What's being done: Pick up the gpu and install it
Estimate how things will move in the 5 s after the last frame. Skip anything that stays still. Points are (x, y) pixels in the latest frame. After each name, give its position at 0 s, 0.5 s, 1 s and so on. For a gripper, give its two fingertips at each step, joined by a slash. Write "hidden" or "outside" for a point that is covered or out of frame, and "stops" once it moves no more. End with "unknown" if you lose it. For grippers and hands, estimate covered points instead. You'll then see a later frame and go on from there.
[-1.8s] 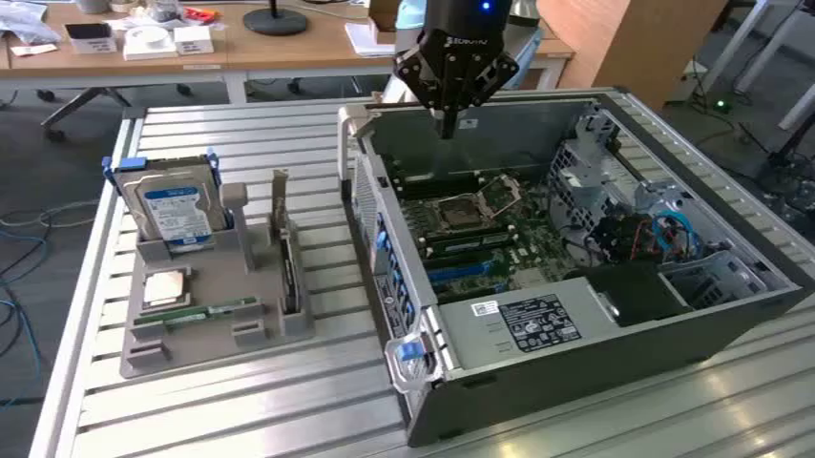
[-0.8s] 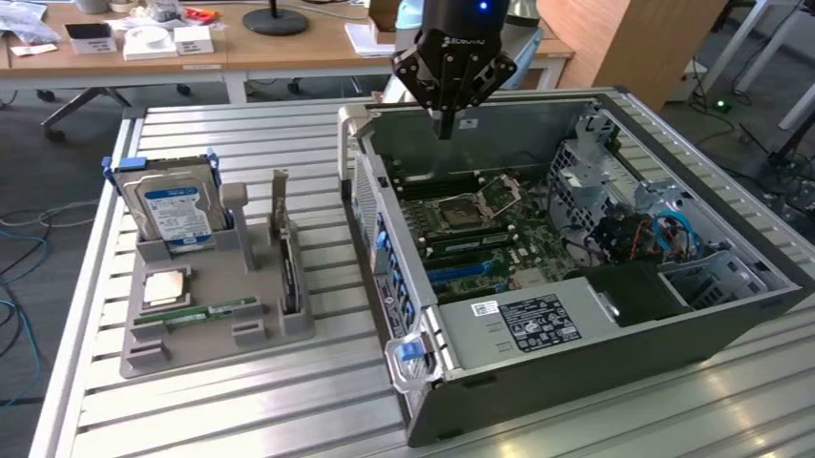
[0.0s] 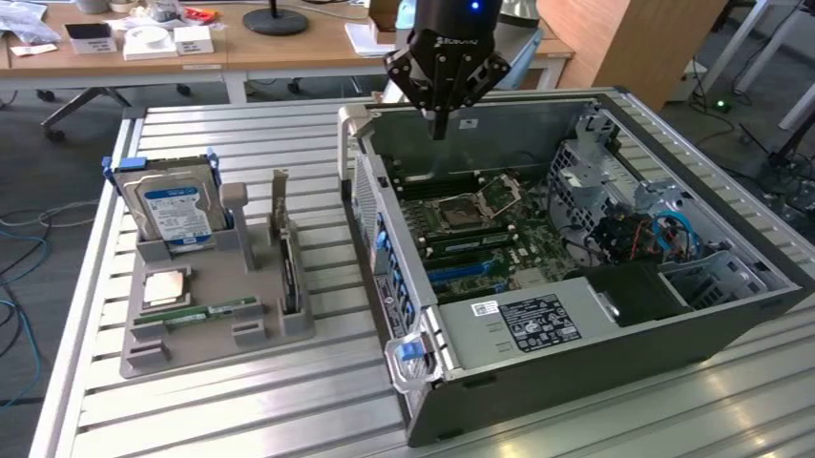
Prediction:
gripper: (436, 135)/(435, 135) (431, 136)/(431, 136) (427, 136)/(427, 136) (422, 137)/(422, 137) (416, 137)/(416, 137) (411, 138)/(411, 138) (406, 138)/(406, 138) (400, 139)/(399, 139) (393, 140)/(393, 140) (387, 141)/(387, 141) (379, 141)/(379, 141)

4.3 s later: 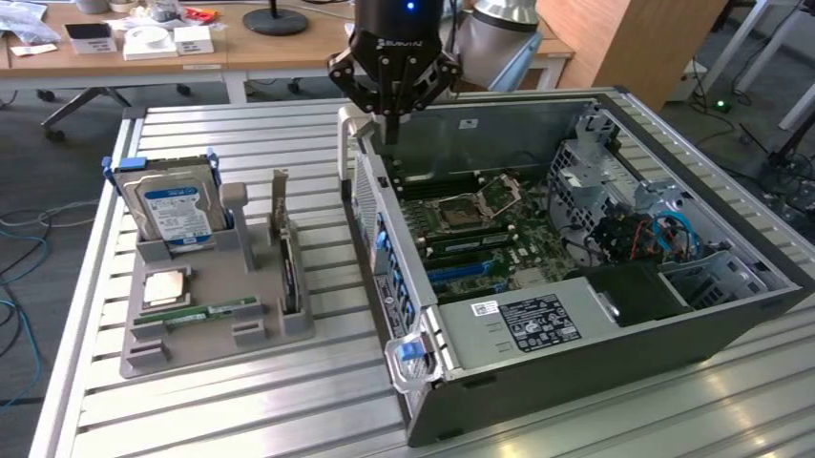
gripper: (390, 140)/(389, 140) (382, 141)/(382, 141) (375, 142)/(375, 142) (368, 143)/(368, 143) (362, 143)/(361, 143) (355, 144)/(355, 144) (348, 145)/(348, 145) (342, 146)/(341, 146) stops

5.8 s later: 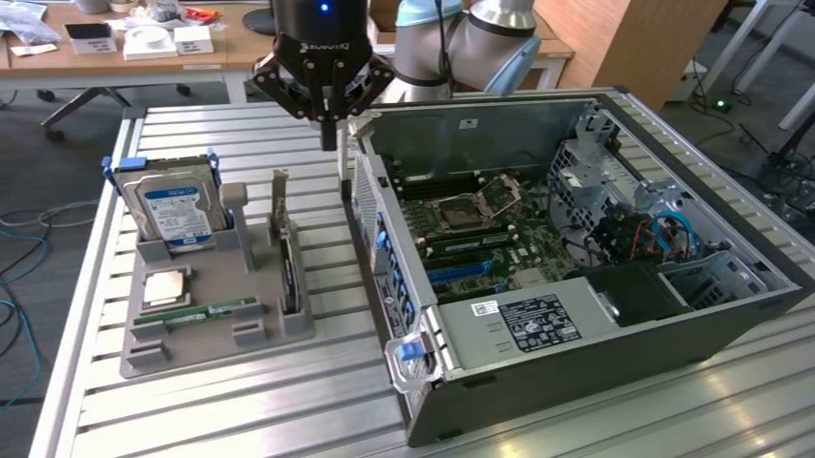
gripper: (330, 147)/(330, 147) (325, 148)/(325, 148) (322, 148)/(322, 148) (320, 148)/(320, 148) (316, 149)/(316, 149) (310, 149)/(310, 149) (305, 150)/(305, 150) (302, 150)/(302, 150) stops

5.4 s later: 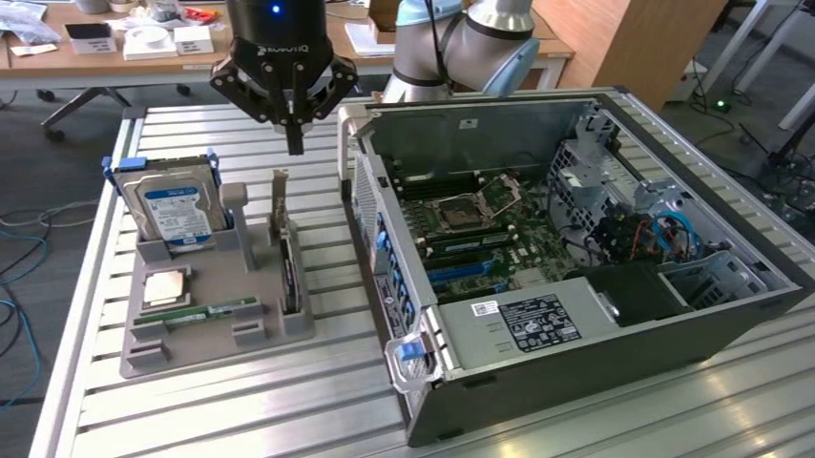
gripper: (297, 151)/(297, 151) (297, 151)/(297, 151) (297, 154)/(297, 154) (297, 156)/(297, 156) (291, 157)/(291, 157) (283, 158)/(283, 158) (275, 159)/(274, 159) (272, 159)/(272, 159) (271, 161)/(270, 161) stops

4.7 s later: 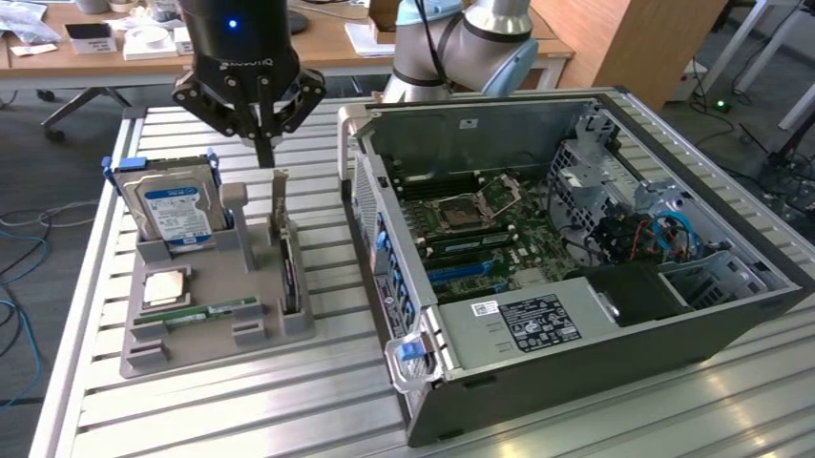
gripper: (269, 165)/(268, 165) (268, 166)/(268, 166) (268, 166)/(268, 166) (268, 166)/(268, 166) (273, 166)/(263, 166) (282, 165)/(254, 167) (287, 164)/(249, 166) (288, 168)/(250, 171) (288, 174)/(251, 177) (289, 179)/(252, 182) (290, 183)/(253, 186)

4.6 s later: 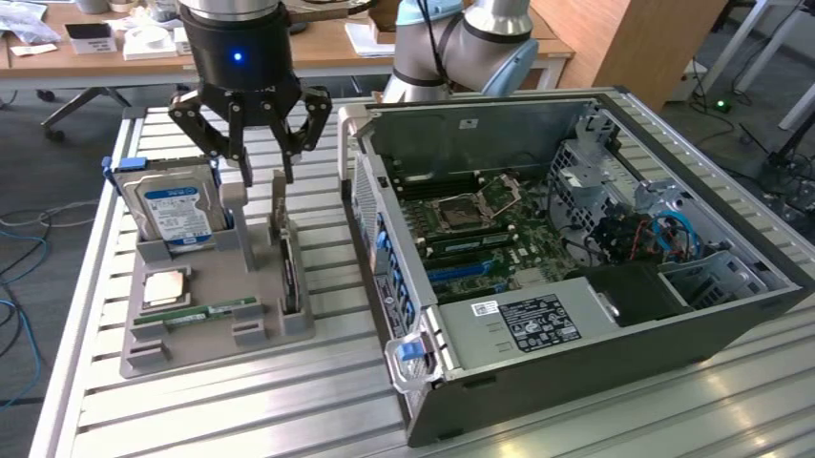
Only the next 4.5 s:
gripper: (289, 180)/(252, 183) (290, 183)/(253, 186) (290, 187)/(254, 190) (291, 191)/(255, 194) (291, 194)/(256, 197) stops

